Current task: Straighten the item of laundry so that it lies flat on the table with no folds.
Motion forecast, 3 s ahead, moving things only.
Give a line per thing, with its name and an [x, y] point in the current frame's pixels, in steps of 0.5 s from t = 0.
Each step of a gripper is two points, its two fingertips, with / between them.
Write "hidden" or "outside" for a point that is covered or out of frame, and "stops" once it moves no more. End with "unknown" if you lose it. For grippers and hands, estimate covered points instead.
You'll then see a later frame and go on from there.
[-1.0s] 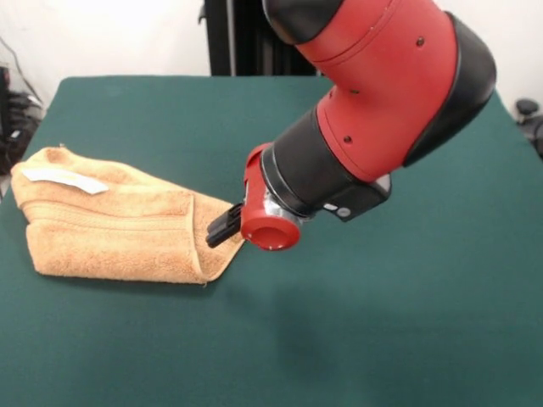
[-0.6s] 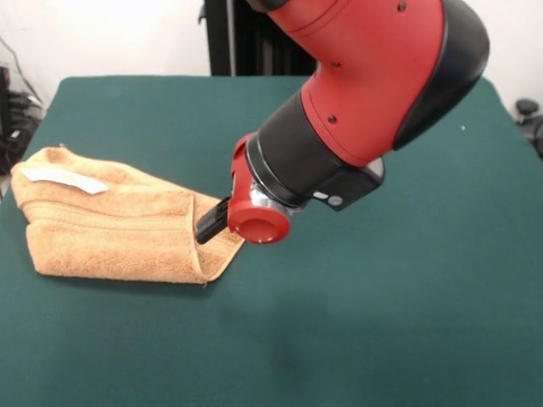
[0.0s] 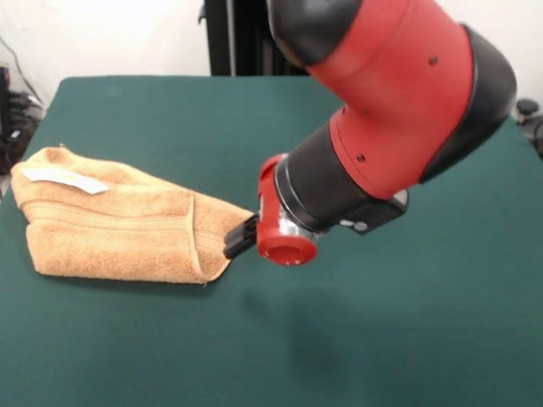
gripper: [221, 246]/[221, 246] [236, 258]/[236, 258] [234, 236]/[234, 236] [233, 237]/[233, 237] [235, 239]/[235, 239] [245, 242]/[245, 242] [251, 248]/[251, 248]

